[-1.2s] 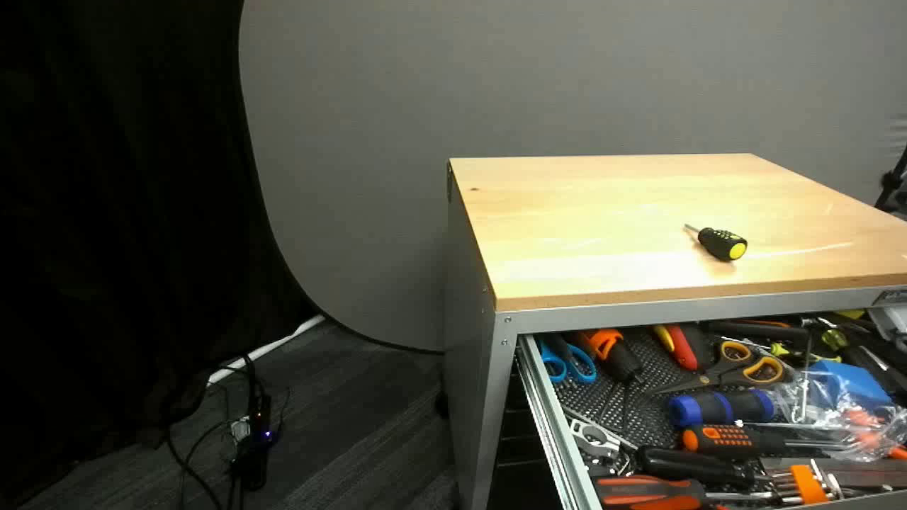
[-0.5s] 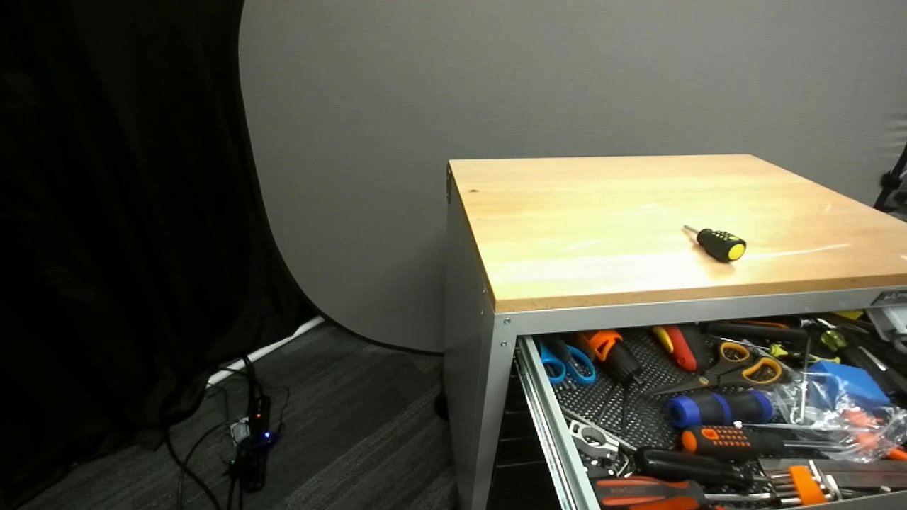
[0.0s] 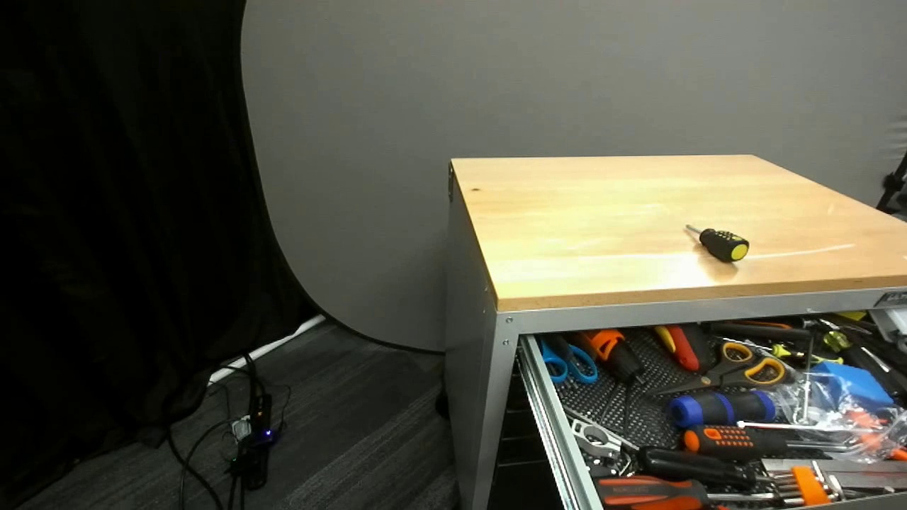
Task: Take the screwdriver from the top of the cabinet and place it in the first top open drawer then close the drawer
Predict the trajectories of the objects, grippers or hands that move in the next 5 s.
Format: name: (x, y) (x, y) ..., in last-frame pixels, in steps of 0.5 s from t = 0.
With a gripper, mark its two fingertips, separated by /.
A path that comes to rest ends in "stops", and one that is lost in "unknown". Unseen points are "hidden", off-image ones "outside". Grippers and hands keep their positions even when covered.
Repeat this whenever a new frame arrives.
black and yellow stubby screwdriver: (719, 242) (719, 242) (719, 242) (719, 242) (719, 242) (720, 242) (762, 255) (859, 286) (863, 349) (843, 420) (836, 443)
gripper: outside outside/(855, 156) (844, 204)/(781, 207) (766, 238)/(708, 239) (772, 228)/(712, 232) (740, 246)/(699, 248) (748, 243)/(724, 243) (887, 284)/(857, 289) outside/(892, 345) outside outside

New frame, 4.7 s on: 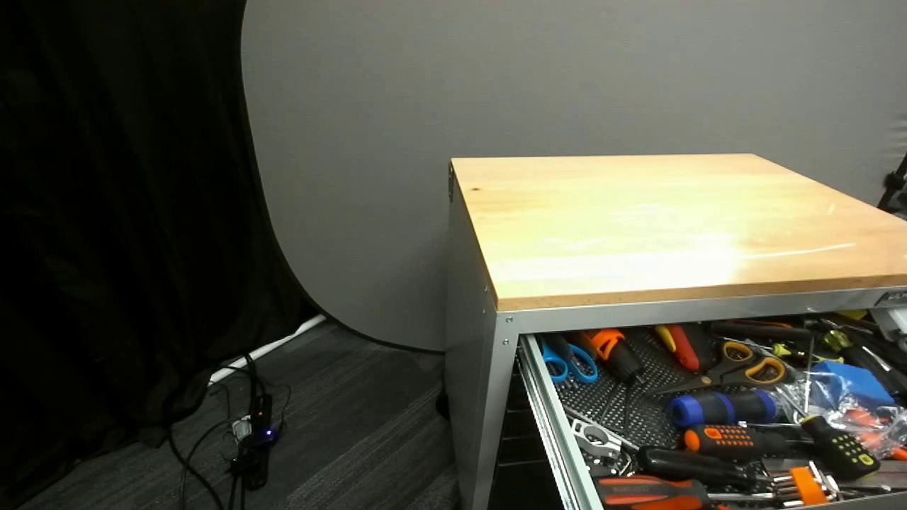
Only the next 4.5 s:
black and yellow stubby screwdriver: (836, 443) (836, 443) (835, 443) (826, 435) (791, 400) (757, 366) (731, 341) hidden hidden hidden
metal tool drawer: (748, 422) (748, 422) (748, 422) (745, 418) (735, 403) (724, 387) (711, 368) (702, 355) stops
gripper: outside outside outside outside outside outside (861, 375)/(860, 374) (793, 360)/(792, 360) (801, 355)/(782, 352) outside/(865, 296)

